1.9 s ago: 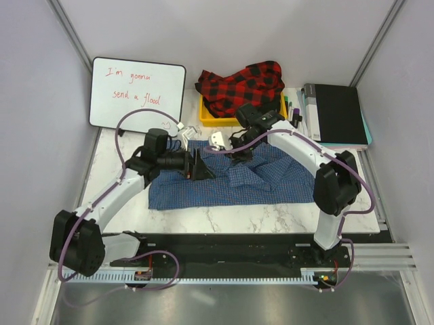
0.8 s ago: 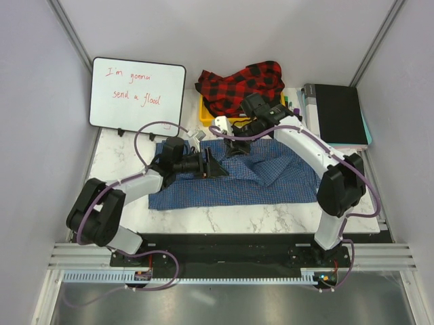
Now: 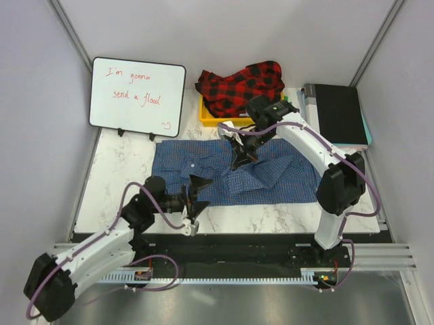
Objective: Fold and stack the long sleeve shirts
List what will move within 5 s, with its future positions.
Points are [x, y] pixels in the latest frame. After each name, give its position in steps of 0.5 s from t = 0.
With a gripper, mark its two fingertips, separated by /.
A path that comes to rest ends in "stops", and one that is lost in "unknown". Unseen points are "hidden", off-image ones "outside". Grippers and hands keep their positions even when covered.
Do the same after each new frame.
robot's left gripper: [213, 182]/[210, 201] [230, 189]/[225, 198] [235, 189]/[227, 197] [236, 188]/[226, 196] [235, 186]/[235, 186] [263, 116]/[263, 116] [253, 106]/[253, 106] [234, 113]/[234, 113] [212, 172]/[212, 172] [195, 174]/[195, 174] [195, 169]/[190, 180]
robot's right gripper: [231, 168]/[231, 168] [230, 170]/[230, 170] [229, 174]/[229, 174] [228, 177]/[228, 177] [227, 176]/[225, 172] [293, 115]/[298, 103] [299, 158]/[300, 156] [275, 172]/[275, 172] [293, 151]/[295, 147] [290, 164]/[293, 158] [287, 170]/[288, 165]

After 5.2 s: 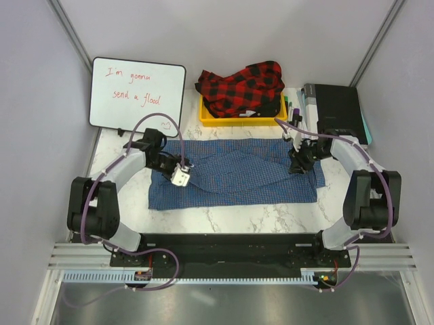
blue checked long sleeve shirt: [237, 173] [237, 173] [238, 175] [238, 181] [228, 188] [218, 195] [223, 200] [231, 205] [236, 209] stops
robot's left gripper: [192, 166]/[187, 178] [186, 171]/[181, 183] [193, 176]/[190, 185] [215, 204]/[211, 212] [200, 176]/[200, 184] [181, 182]/[181, 190] [200, 212]/[198, 217] [244, 224]/[243, 229] [207, 200]/[208, 206] [208, 207]/[207, 215] [210, 219]/[211, 223]
robot's right gripper: [289, 172]/[290, 168] [291, 176]/[293, 173] [291, 174]/[295, 170] [298, 160]/[302, 156] [287, 171]/[291, 167] [257, 166]/[260, 161] [275, 155]/[281, 149] [280, 166]/[285, 162] [278, 168]/[282, 164] [275, 161]/[279, 157] [273, 168]/[277, 165]

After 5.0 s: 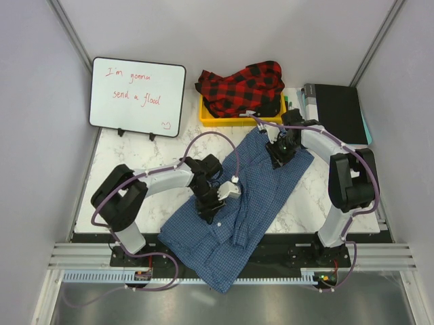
blue checked long sleeve shirt: [236, 209] [236, 209] [236, 209] [236, 209] [236, 209] [236, 209] [235, 210] [235, 211] [239, 212] [256, 211] [256, 211]
robot's left gripper: [210, 217]/[211, 223] [207, 215]/[208, 221] [209, 220]/[211, 225] [211, 218]/[211, 218] [209, 215]/[212, 226] [211, 219]/[211, 220] [204, 219]/[204, 219] [196, 208]/[200, 223] [204, 219]/[205, 226] [227, 233]/[228, 242] [215, 203]/[212, 230]
robot's right gripper: [273, 168]/[277, 165] [274, 169]/[277, 166] [274, 169]/[277, 166] [275, 169]/[278, 166] [275, 170]/[278, 167] [275, 170]/[278, 166] [275, 171]/[278, 167] [277, 169]/[281, 165] [286, 168]/[288, 166] [289, 155]/[291, 153] [280, 137]/[296, 118]

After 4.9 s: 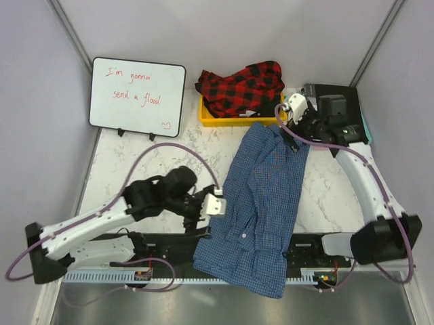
robot's left gripper: [216, 210]/[212, 236] [214, 215]/[207, 238] [204, 233]/[194, 253] [203, 233]/[193, 253] [202, 233]/[192, 254] [201, 236]/[190, 255] [200, 243]/[186, 255] [196, 258]/[180, 265] [196, 257]/[183, 263] [190, 261]/[190, 261] [190, 261]/[190, 261]
robot's right gripper: [283, 141]/[298, 124] [263, 196]/[262, 174] [260, 265]/[252, 260] [259, 268]/[251, 264] [247, 261]/[247, 261] [247, 264]/[234, 255] [258, 280]/[246, 274] [272, 292]/[258, 287] [268, 292]/[256, 288] [264, 290]/[255, 286] [273, 295]/[256, 289]

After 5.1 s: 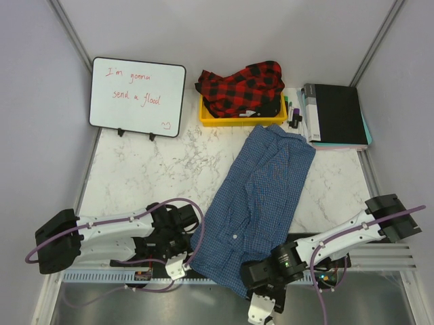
blue checked long sleeve shirt: [253, 213] [253, 213] [253, 213] [254, 211] [259, 200] [264, 184] stops
robot's left gripper: [190, 261]/[190, 261] [191, 260]/[191, 260] [191, 259]/[191, 259] [194, 256]/[194, 256] [211, 226]/[211, 226] [235, 189]/[235, 189] [246, 167]/[246, 167] [244, 162]/[244, 162] [243, 164]/[243, 164] [238, 147]/[235, 157] [231, 141]/[232, 151]
robot's right gripper: [272, 295]/[256, 288] [271, 286]/[251, 277] [270, 291]/[257, 285] [260, 286]/[260, 286] [252, 263]/[252, 263] [264, 230]/[264, 230] [277, 214]/[277, 214] [288, 197]/[288, 197] [287, 196]/[287, 196] [292, 196]/[298, 175] [280, 161]/[286, 152]

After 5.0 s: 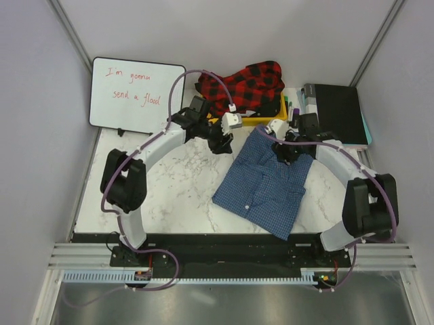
blue checked long sleeve shirt: [265, 182] [259, 183] [247, 186] [235, 187] [235, 187] [236, 186] [236, 182] [236, 182] [235, 181] stops
robot's left gripper: [229, 142]/[232, 152] [184, 126]/[191, 131] [173, 141]/[178, 142] [211, 148]/[215, 149] [206, 148]/[210, 148] [207, 142]/[211, 143] [210, 138]/[213, 138] [209, 146]/[214, 148] [210, 199]/[215, 196] [201, 186]/[206, 183] [193, 178]/[199, 177]
robot's right gripper: [277, 160]/[283, 151] [252, 171]/[253, 164] [226, 179]/[225, 170] [246, 144]/[250, 139] [252, 145]/[256, 141] [252, 143]/[256, 139] [252, 138]/[254, 135] [248, 124]/[254, 118] [230, 199]/[233, 197] [224, 181]/[228, 179] [228, 166]/[233, 163]

